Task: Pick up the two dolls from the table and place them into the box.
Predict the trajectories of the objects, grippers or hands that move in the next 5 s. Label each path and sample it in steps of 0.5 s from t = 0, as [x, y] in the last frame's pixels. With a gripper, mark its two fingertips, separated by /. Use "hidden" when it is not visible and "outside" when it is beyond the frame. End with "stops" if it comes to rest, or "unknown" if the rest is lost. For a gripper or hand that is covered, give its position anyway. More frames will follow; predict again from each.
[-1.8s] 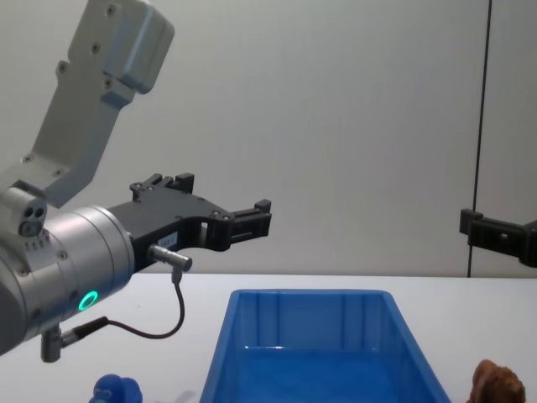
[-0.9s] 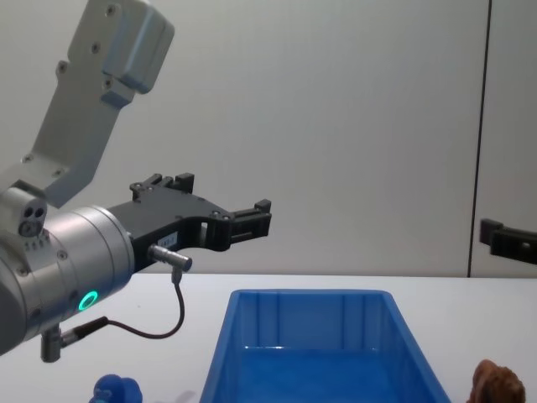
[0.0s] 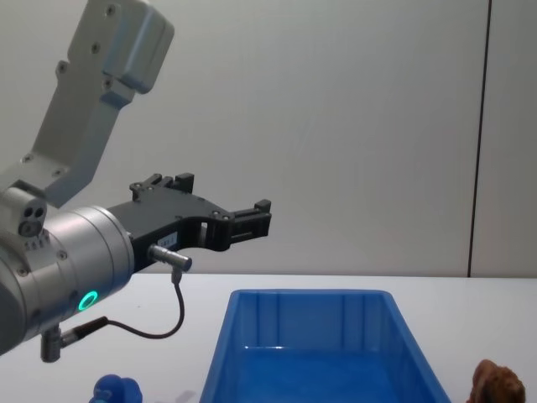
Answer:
pink toy pig: hidden hidden hidden hidden hidden hidden hidden [338, 353] [295, 389] [289, 401] [289, 401]
robot's right gripper: outside outside outside outside outside outside [440, 269]/[463, 265] [347, 294]/[385, 282] [325, 294]/[390, 271] [381, 281]/[444, 262] [447, 313]/[511, 292]

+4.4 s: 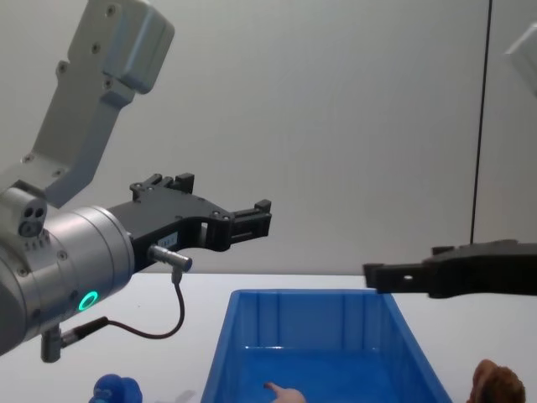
brown toy animal: [497, 390] [497, 390] [497, 390] [497, 390] [497, 390] [491, 358] [484, 317] [461, 324] [427, 362] [393, 401] [393, 401]
robot's right gripper: [368, 281]/[432, 262] [435, 302]/[498, 282] [478, 359]/outside [481, 399]/outside outside/[531, 381] outside/[516, 395] [481, 351]/[510, 342] [430, 258]/[458, 252] [360, 260]/[390, 252] [321, 290]/[381, 270] [358, 270]/[423, 251]

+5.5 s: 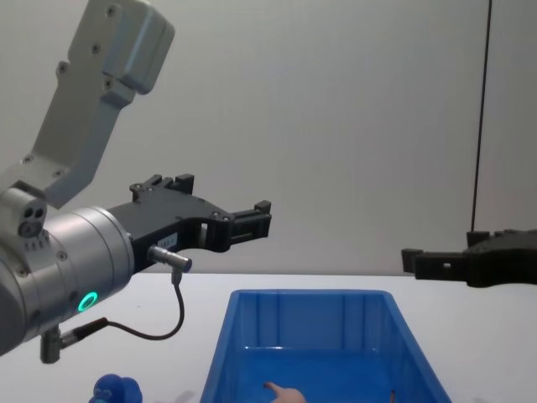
blue doll: [117, 395] [117, 395] [117, 395] [117, 395] [117, 395] [117, 395] [119, 395] [130, 362] [186, 303] [251, 280] [269, 349]
robot's left gripper: [187, 182]/[259, 207] [155, 206]/[231, 230] [90, 274]/[170, 295] [63, 330]/[137, 350] [70, 354]/[133, 375] [88, 367]/[143, 390] [112, 388]/outside [126, 365]/[152, 378] [178, 282]/[197, 295] [253, 238]/[281, 257] [279, 221]/[325, 253]
robot's right gripper: [406, 265]/[466, 245] [421, 262]/[480, 243] [426, 261]/[485, 241] stops

